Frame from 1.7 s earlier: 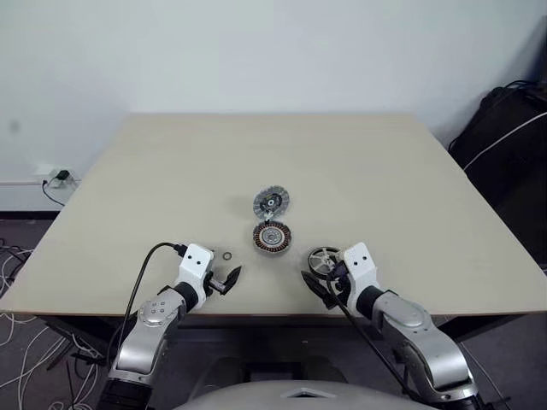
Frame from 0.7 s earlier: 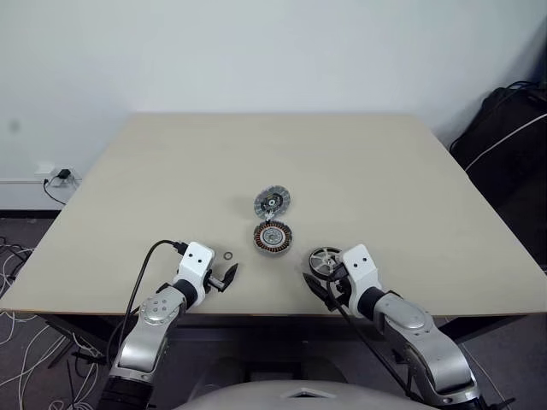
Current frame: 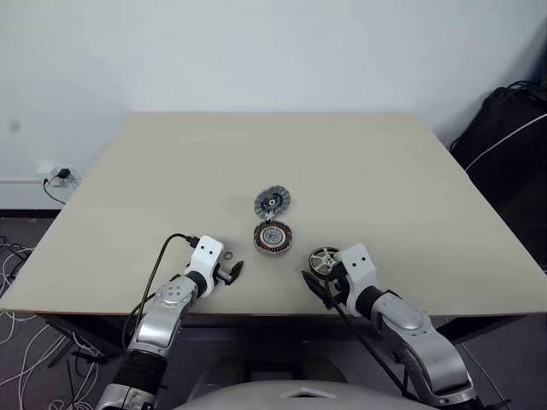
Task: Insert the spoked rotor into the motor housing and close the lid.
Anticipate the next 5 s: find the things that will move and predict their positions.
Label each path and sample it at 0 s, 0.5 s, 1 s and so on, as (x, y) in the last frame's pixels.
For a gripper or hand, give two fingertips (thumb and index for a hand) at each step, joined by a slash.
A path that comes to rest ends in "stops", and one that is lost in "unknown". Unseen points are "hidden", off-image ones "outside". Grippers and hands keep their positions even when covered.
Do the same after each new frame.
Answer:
small metal ring: (227, 255) hidden hidden hidden hidden hidden (271, 234) hidden hidden hidden hidden
left gripper: (219, 249)/(244, 261) (227, 250)/(243, 257) (246, 239)/(253, 243) (269, 225)/(273, 228) (273, 231)/(276, 233) (258, 236)/(262, 238) (238, 252)/(243, 252) (239, 259)/(244, 260) stops
right gripper: (301, 271)/(330, 255) (300, 271)/(330, 256) (299, 270)/(329, 255) (299, 267)/(327, 254) (299, 268)/(328, 254) (298, 259)/(319, 249) (284, 238)/(291, 234) (263, 227)/(268, 224) (261, 228)/(265, 224) (264, 230)/(269, 227) (258, 231)/(262, 228)

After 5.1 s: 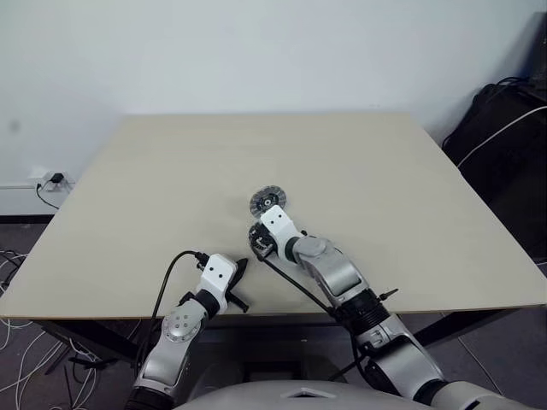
left gripper: (244, 258)/(248, 259) (244, 259)/(248, 259) (242, 258)/(246, 259) (241, 257)/(245, 258) (241, 258)/(245, 259) (241, 259)/(245, 260) (239, 256)/(244, 257) (237, 248)/(242, 249) stops
right gripper: (256, 231)/(260, 227) (259, 228)/(263, 225) (259, 229)/(263, 225) (257, 230)/(262, 227) (257, 235)/(261, 231) (256, 235)/(260, 232) (278, 231)/(282, 228) (313, 240)/(316, 237) (337, 253)/(338, 247) (336, 259)/(333, 248) (336, 261)/(332, 251)

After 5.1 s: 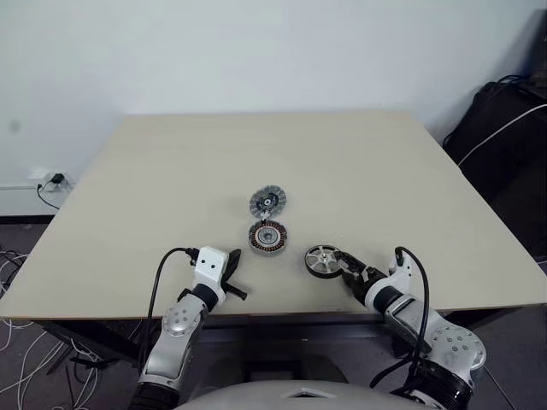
spoked rotor: (325, 261) (322, 259) (309, 244) (278, 234) (261, 226) (261, 221) (262, 224) (264, 231) stops
right gripper: (337, 261)/(334, 252) (332, 260)/(330, 253) (319, 246)/(317, 240) (287, 234)/(284, 227) (270, 227)/(268, 220) (270, 223)/(268, 217) (269, 226)/(267, 221) (273, 231)/(269, 222) (285, 225)/(285, 220) (288, 224)/(289, 219) (257, 226)/(262, 222)

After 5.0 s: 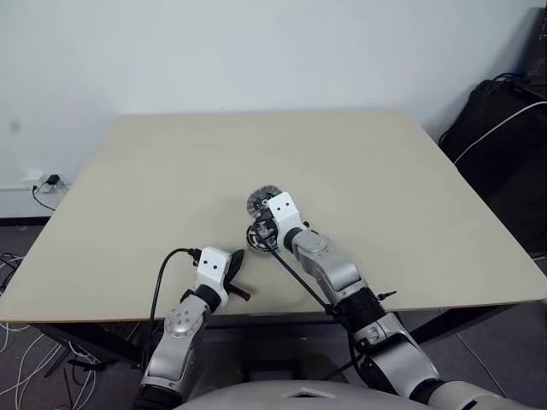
spoked rotor: (265, 235) (265, 235) (265, 235) (268, 236) (270, 236) (270, 234) (287, 247) (293, 256) stops
motor housing with copper coils: (266, 238) (266, 238) (266, 238) (268, 238) (270, 238) (270, 237) (287, 250) (293, 259) stops
round gray motor lid: (265, 202) (265, 202) (266, 202) (269, 202) (271, 202) (272, 204) (299, 219) (322, 235) (313, 229) (314, 231) (317, 231)
right gripper: (257, 226)/(262, 222) (263, 232)/(267, 228) (270, 241)/(273, 234) (268, 242)/(270, 235) (269, 243)/(271, 231) (269, 242)/(272, 228) (283, 254)/(287, 241) (281, 260)/(288, 249) (268, 266)/(275, 250) (273, 256)/(278, 246) (286, 269)/(288, 261)
human hand: outside outside outside outside outside outside outside outside outside (432, 294)/(426, 284) (343, 236)/(344, 228)

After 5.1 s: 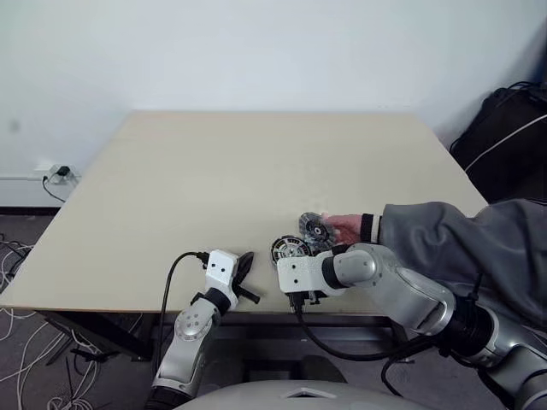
spoked rotor: (291, 253) (289, 245) (288, 245) (288, 245) (288, 245) (295, 242) (296, 251) (295, 257) (283, 254) stops
motor housing with copper coils: (291, 255) (289, 248) (288, 248) (288, 248) (288, 248) (295, 245) (295, 255) (294, 261) (283, 256) stops
round gray motor lid: (317, 231) (292, 216) (292, 213) (292, 213) (294, 214) (319, 219) (329, 235) (334, 246) (318, 244) hidden (313, 250)
right gripper: (289, 273)/(291, 265) (288, 271)/(290, 262) (289, 266)/(290, 258) (287, 251)/(289, 244) (295, 254)/(297, 241) (297, 258)/(299, 243) (289, 260)/(294, 247) (281, 259)/(288, 248) (262, 261)/(268, 248) (259, 233)/(265, 228) (334, 191)/(347, 185)
human hand: (320, 221)/(323, 214) (291, 216)/(297, 204) (350, 237)/(344, 231) outside outside outside outside outside outside outside outside

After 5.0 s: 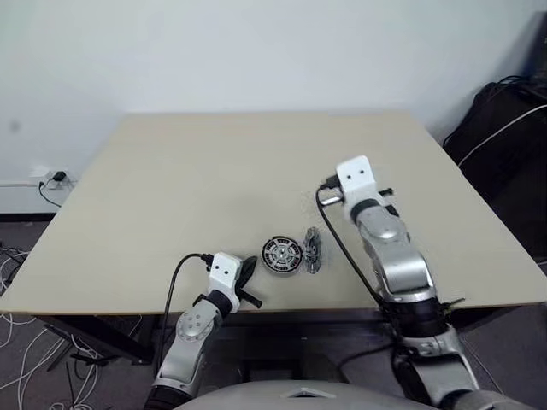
round gray motor lid: (313, 250) (313, 250) (306, 248) (297, 245) (295, 245) (293, 247) (286, 252) (285, 255) stops
right gripper: (334, 191)/(347, 185) (343, 244)/(352, 237) (308, 260)/(312, 256) (294, 261)/(299, 257) (293, 253)/(297, 249) (298, 235)/(301, 232) (282, 240)/(285, 237) (277, 245)/(280, 242) (271, 249)/(293, 231) (268, 255)/(290, 237) (280, 246)/(288, 239)

